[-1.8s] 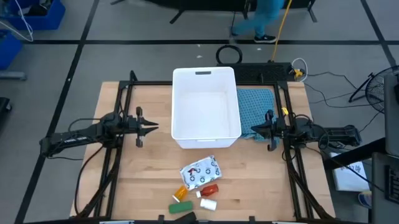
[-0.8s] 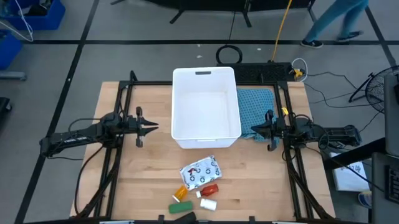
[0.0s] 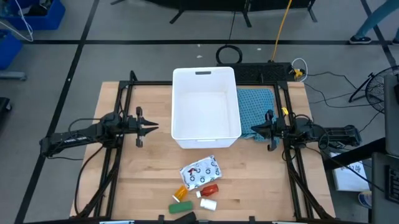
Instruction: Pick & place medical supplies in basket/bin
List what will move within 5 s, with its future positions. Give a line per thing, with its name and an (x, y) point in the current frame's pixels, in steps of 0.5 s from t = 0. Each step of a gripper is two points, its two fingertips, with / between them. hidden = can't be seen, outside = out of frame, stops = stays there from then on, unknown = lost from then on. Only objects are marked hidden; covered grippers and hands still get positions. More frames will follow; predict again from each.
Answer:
robot's right gripper: (252, 128)/(252, 128) (252, 128)/(252, 128) (252, 128)/(252, 128) (252, 128)/(252, 128) (252, 128)/(252, 128) (252, 128)/(252, 128) (253, 127)/(253, 127) (252, 127)/(252, 127) (255, 133)/(255, 133) (244, 155)/(244, 155) (211, 170)/(210, 167)

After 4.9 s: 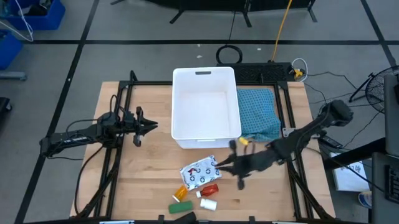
red bottle with white cap: (208, 191) (208, 191) (208, 191) (208, 191) (208, 191) (208, 191) (206, 192) (212, 181) (229, 158) (251, 133) (249, 123)
robot's right gripper: (215, 167)/(214, 166) (214, 184)/(211, 171) (217, 194)/(212, 184) (216, 199)/(211, 188) (214, 197)/(209, 187) (215, 197)/(211, 187) (213, 194)/(210, 188) (211, 190)/(208, 184) (236, 162)/(233, 155) (255, 139)/(254, 132) (250, 129)/(250, 122)

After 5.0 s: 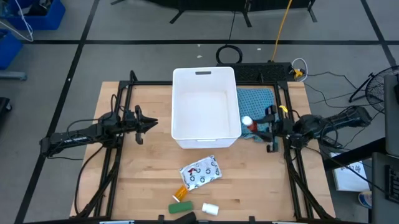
red bottle with white cap: (249, 123) (208, 91) (196, 103) (198, 108) stops
robot's right gripper: (250, 129)/(250, 122) (213, 95)/(214, 88) (202, 105)/(201, 99) (202, 110)/(202, 105) (204, 115)/(203, 110) (204, 112)/(203, 105) (210, 105)/(209, 98) (231, 116)/(230, 115) (244, 130)/(244, 130) stops

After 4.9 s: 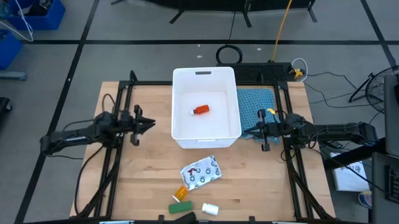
orange pill bottle: (180, 194) (180, 194) (180, 194) (180, 194) hidden hidden hidden hidden hidden hidden (179, 177)
robot's left gripper: (155, 122)/(155, 124) (155, 124)/(155, 127) (173, 143)/(174, 146) (183, 175)/(185, 178) (182, 192)/(183, 195) (185, 186)/(189, 195) (179, 184)/(188, 198) (178, 186)/(187, 200) (177, 183)/(184, 197) (180, 187)/(182, 194) (181, 170)/(182, 179)

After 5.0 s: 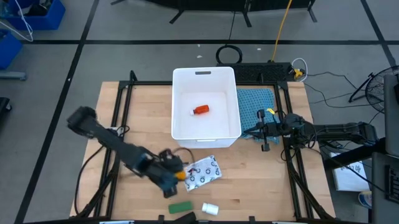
orange pill bottle: (179, 177) (156, 131) (152, 118) (162, 112) (186, 97) (209, 104) (212, 119) hidden hidden hidden hidden
robot's left gripper: (181, 170)/(182, 179) (159, 122)/(161, 131) (160, 120)/(160, 130) (150, 99)/(153, 106) (184, 89)/(186, 96) (214, 100)/(215, 106) (214, 117)/(215, 122) (211, 121)/(212, 126) (212, 118)/(214, 127) (210, 106)/(209, 117) (178, 113)/(178, 113)

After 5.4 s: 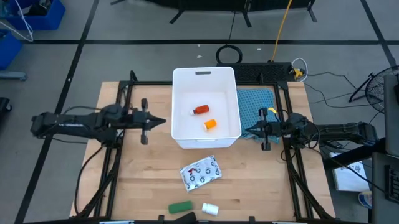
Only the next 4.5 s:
robot's right gripper: (245, 129)/(245, 129) (245, 130)/(245, 130) (247, 133)/(247, 133) (236, 165)/(236, 165) (219, 195)/(219, 195) (201, 206)/(201, 206) (205, 212)/(205, 205) (208, 223)/(209, 210) (209, 216)/(210, 204) (210, 217)/(211, 205)

